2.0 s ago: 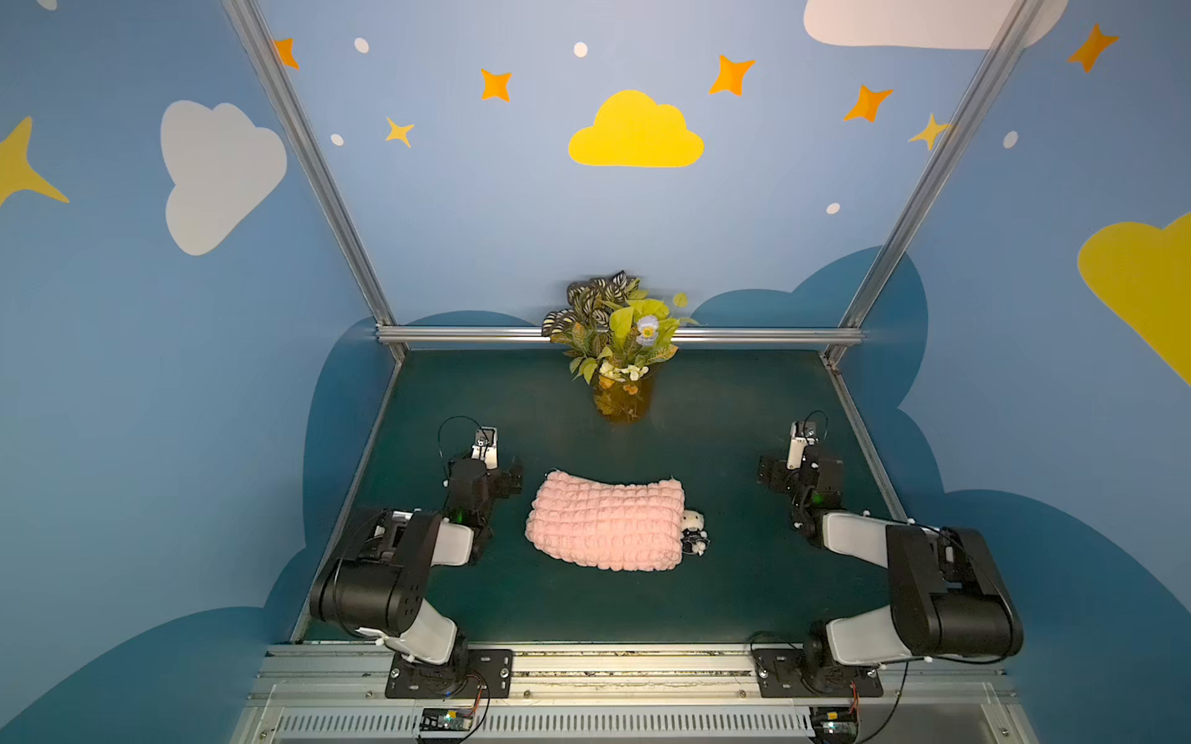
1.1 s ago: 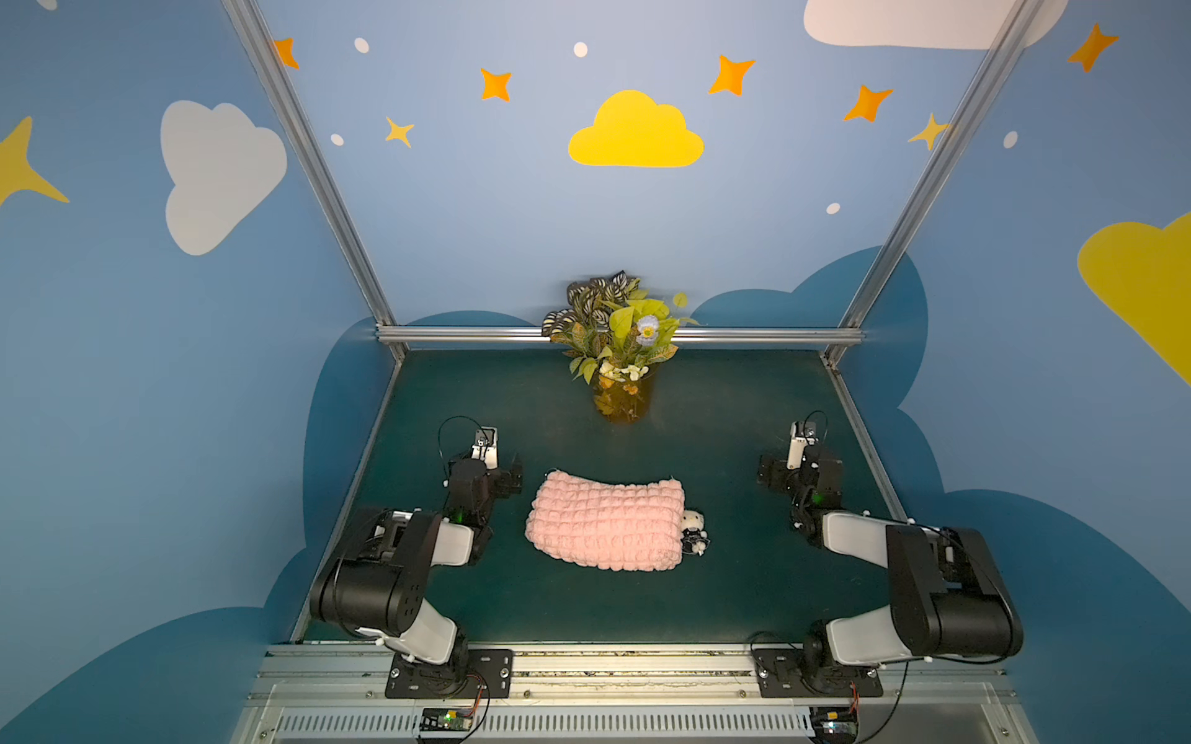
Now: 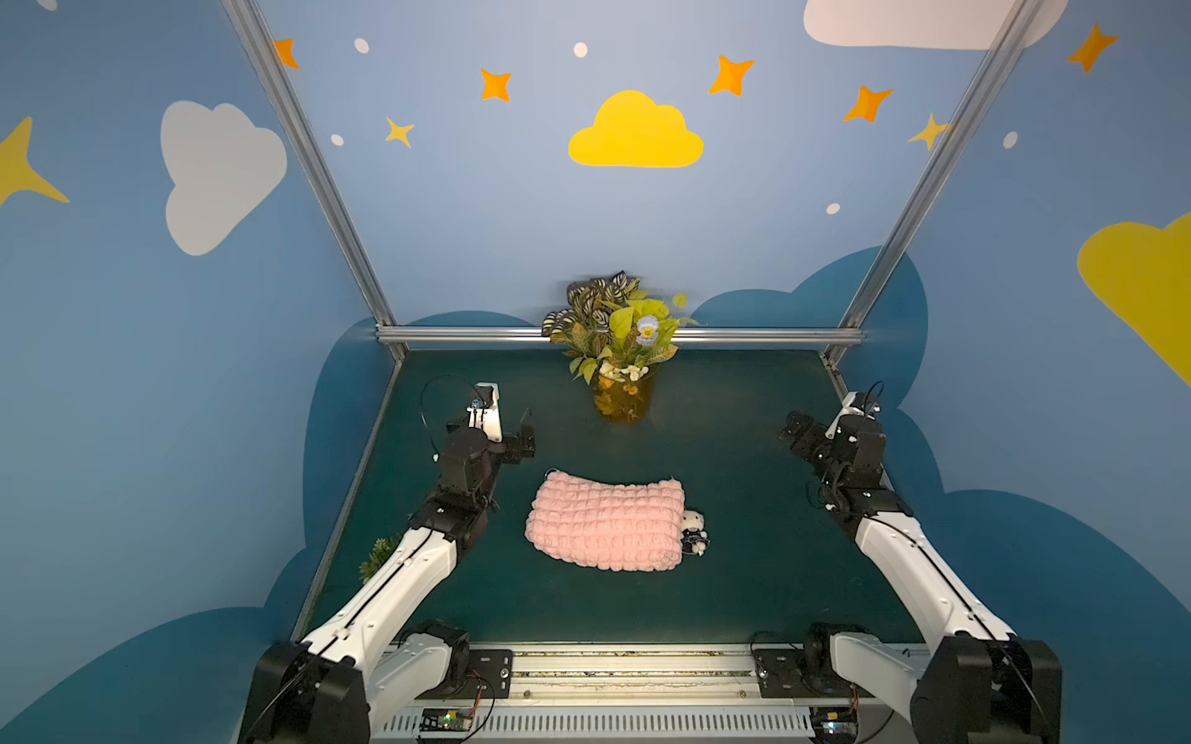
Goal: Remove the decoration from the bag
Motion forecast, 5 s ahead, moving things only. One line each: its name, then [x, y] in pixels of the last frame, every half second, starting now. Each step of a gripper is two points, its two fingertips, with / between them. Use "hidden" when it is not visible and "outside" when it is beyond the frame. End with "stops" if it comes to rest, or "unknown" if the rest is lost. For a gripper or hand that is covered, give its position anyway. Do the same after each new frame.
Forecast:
white and navy plush charm: [694, 532] [694, 532] [694, 532] [694, 532] [694, 532] [694, 532] [691, 530] [678, 503] stops
left gripper: [532, 430]/[532, 452] [594, 443]/[590, 472] [663, 458]/[653, 485] [713, 480]/[692, 510] [703, 497]/[683, 521] [690, 512]/[677, 526] [677, 512]/[671, 520] [664, 495]/[661, 504] [647, 489]/[644, 496] [650, 476]/[648, 483] [652, 472]/[650, 479]
right gripper: [789, 415]/[782, 435] [741, 446]/[741, 469] [718, 467]/[724, 487] [742, 472]/[741, 491] [752, 478]/[748, 497] [747, 480]/[746, 499] [734, 481]/[738, 500] [717, 474]/[722, 494] [707, 467]/[713, 488] [684, 469]/[691, 485] [684, 467]/[687, 484]

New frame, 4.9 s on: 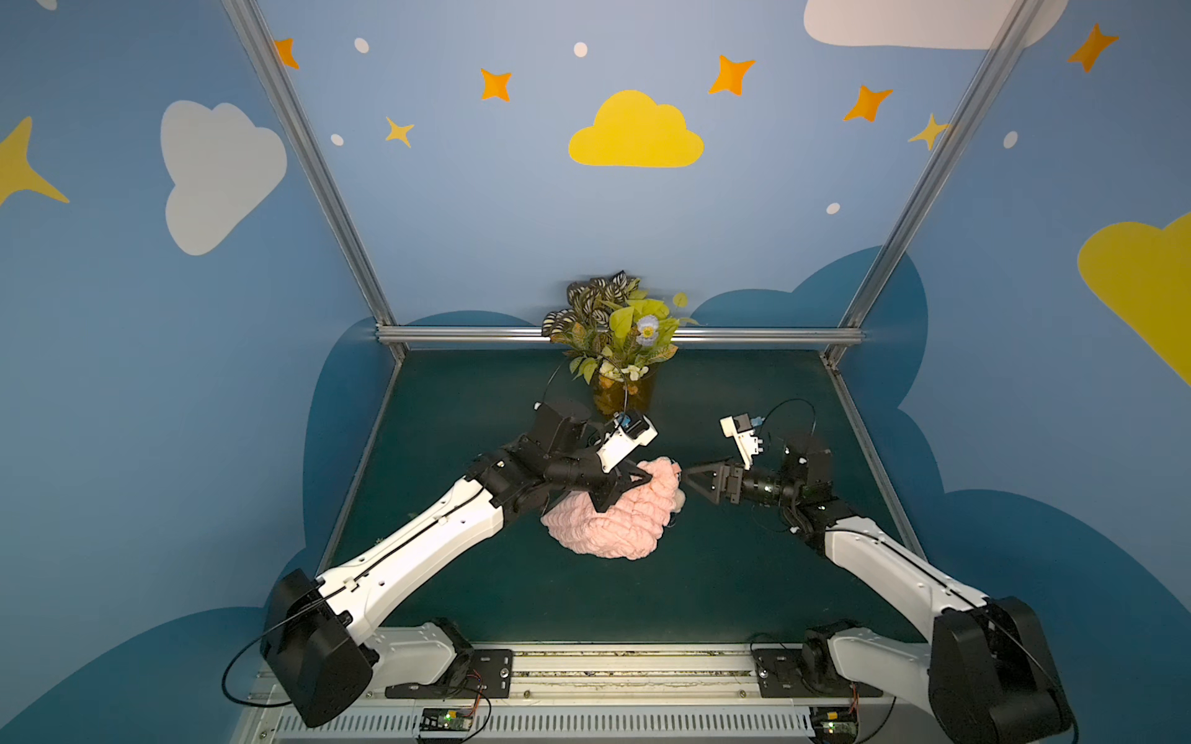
pink puffy bag: [610, 510] [612, 498] [620, 494] [620, 487] [621, 480] [621, 480] [620, 480] [635, 477] [651, 473] [660, 474] [665, 474]
white and navy plush charm: [672, 506] [672, 491] [682, 486] [677, 480] [680, 474] [679, 476] [678, 483] [694, 487] [705, 485] [693, 485] [685, 487]
left gripper: [653, 474]/[651, 482] [648, 461]/[646, 469] [654, 456]/[652, 464] [652, 450]/[650, 457] [650, 443]/[648, 450] [648, 444]/[647, 451] [648, 445]/[646, 452] [637, 431]/[634, 444] [627, 421]/[621, 439] [643, 444]/[646, 458] [650, 451]/[656, 462]
right gripper: [683, 469]/[687, 485] [689, 461]/[690, 478] [682, 453]/[684, 471] [683, 449]/[683, 467] [691, 440]/[687, 457] [682, 436]/[677, 453] [667, 440]/[664, 453] [660, 445]/[659, 452] [656, 438]/[656, 446] stops

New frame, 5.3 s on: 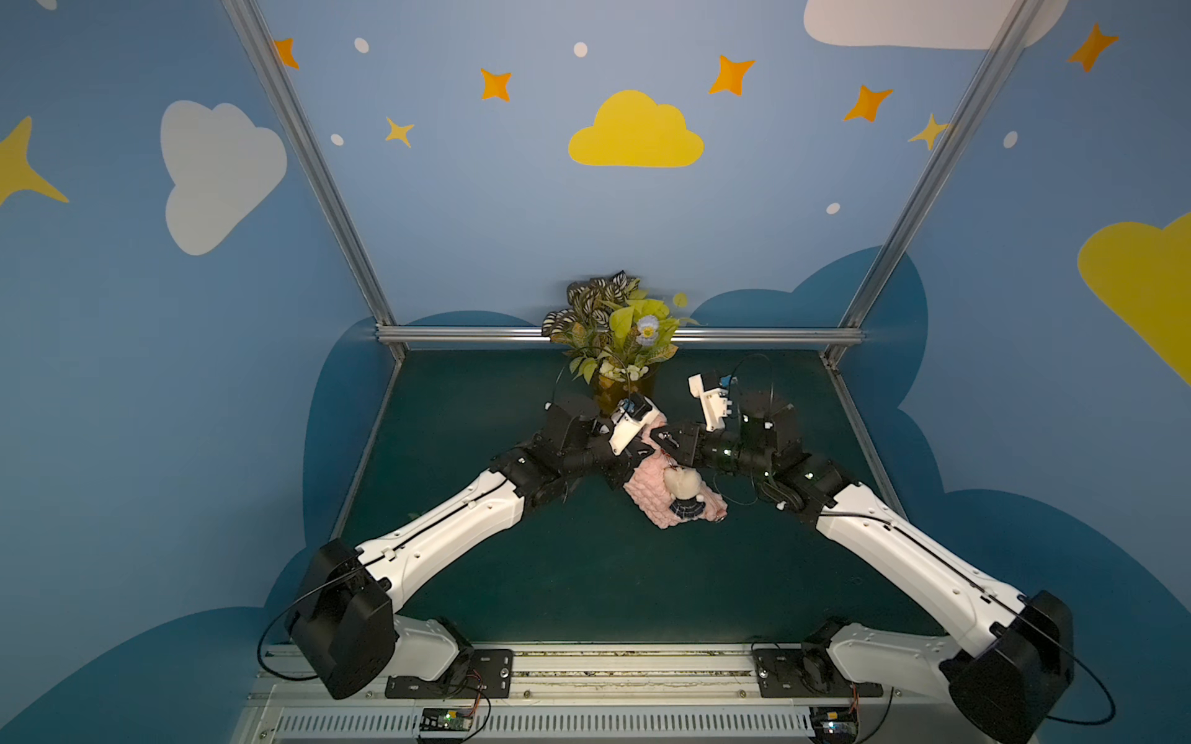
white and navy plush charm: [683, 489] [677, 492] [672, 501] [673, 508] [671, 508] [663, 505] [654, 503] [651, 498] stops
right gripper: [651, 432]/[651, 439] [678, 432]/[673, 446] [697, 436]/[689, 448] [671, 439]/[669, 448] [659, 439]/[659, 447] [657, 438]/[657, 445] [656, 436]/[656, 442] [654, 432]/[654, 438] stops

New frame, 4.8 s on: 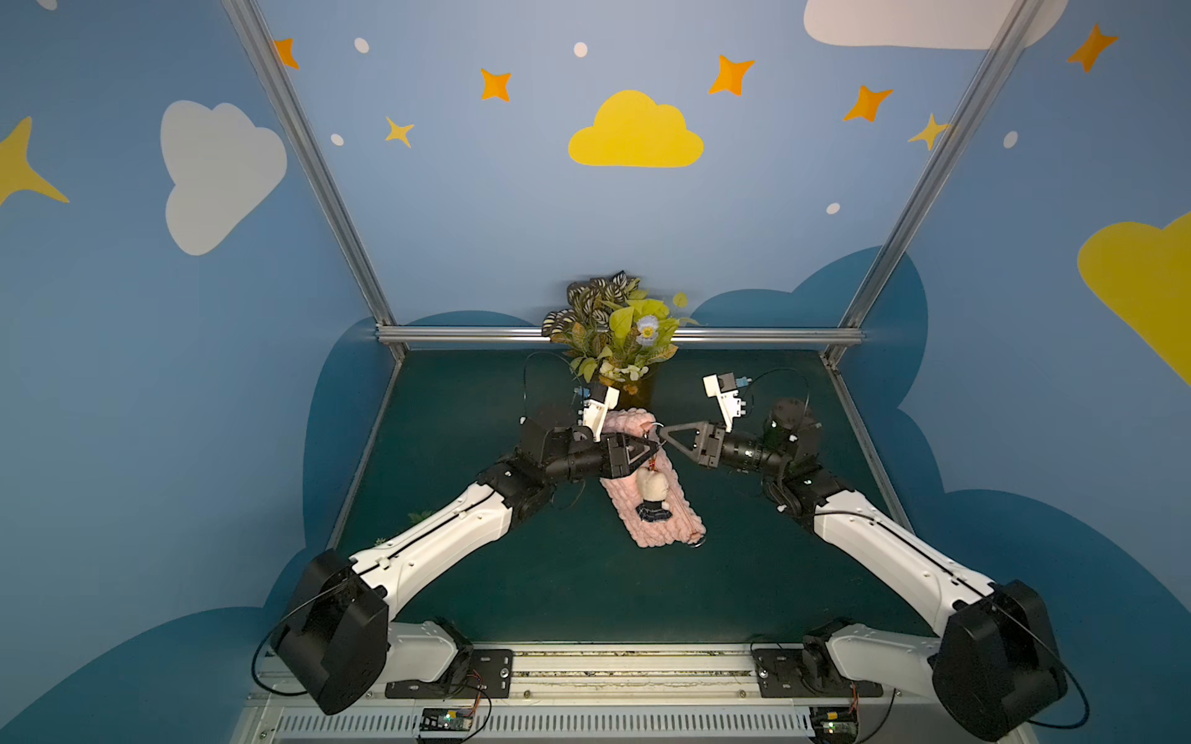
white and navy plush charm: [653, 493] [640, 485] [632, 487] [628, 492] [633, 494] [635, 489] [634, 487] [632, 484] [633, 481] stops
left gripper: [659, 443]/[659, 450] [657, 428]/[657, 433] [658, 428]/[658, 433] [656, 428]/[656, 433] [653, 428]/[653, 433] [653, 426]/[653, 432] [652, 426]/[652, 431] [650, 420]/[650, 426] stops

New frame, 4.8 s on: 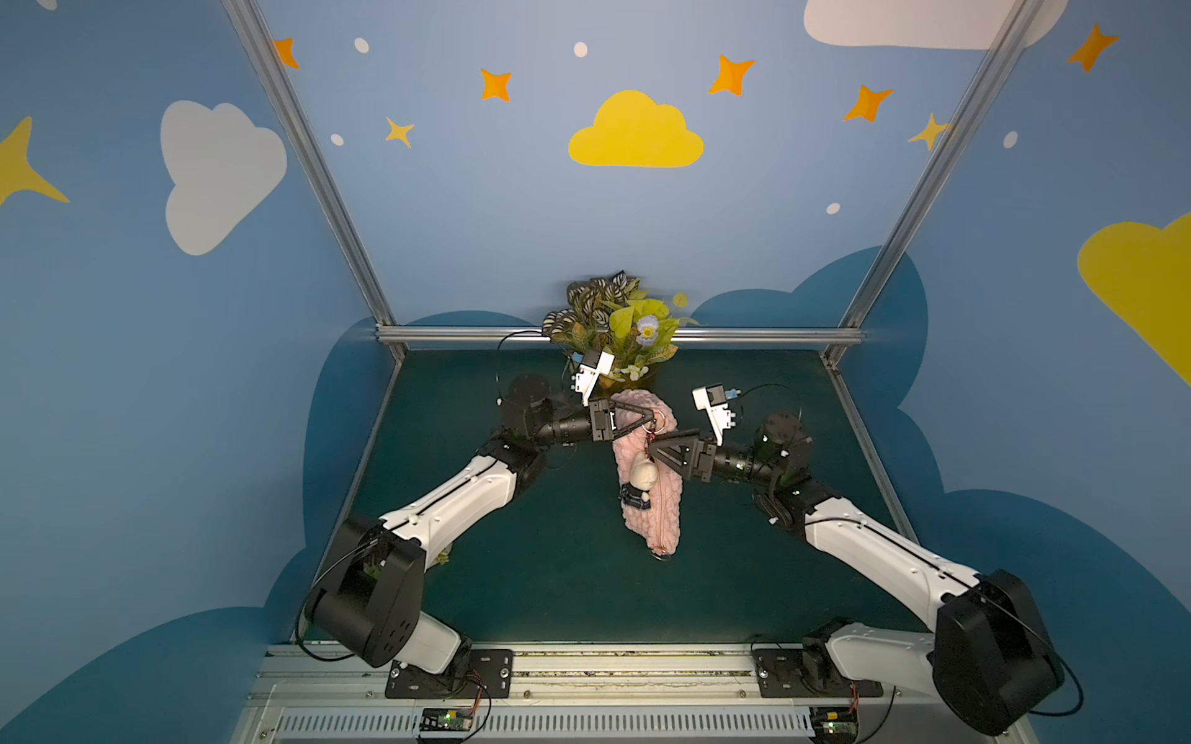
pink puffy bag: [648, 471] [648, 469] [649, 468] [651, 467] [657, 467] [660, 464] [664, 456] [663, 452] [663, 444] stops
white and navy plush charm: [640, 480] [644, 478] [645, 477] [646, 476] [646, 476] [643, 472] [641, 457] [642, 452] [642, 446] stops
left gripper: [653, 413]/[653, 418] [655, 411]/[655, 417] [656, 410]/[656, 416] [658, 409]/[658, 415] [663, 409]/[663, 415] [666, 403]/[666, 409] [672, 394]/[672, 400] [673, 388]/[673, 394] [672, 384]/[672, 390] stops
right gripper: [649, 437]/[646, 452] [646, 437]/[642, 450] [646, 438]/[642, 450] [647, 438]/[643, 450] [654, 436]/[650, 450] [652, 435]/[650, 447] [656, 429]/[654, 437] [656, 417]/[655, 425] [654, 408]/[654, 416] stops

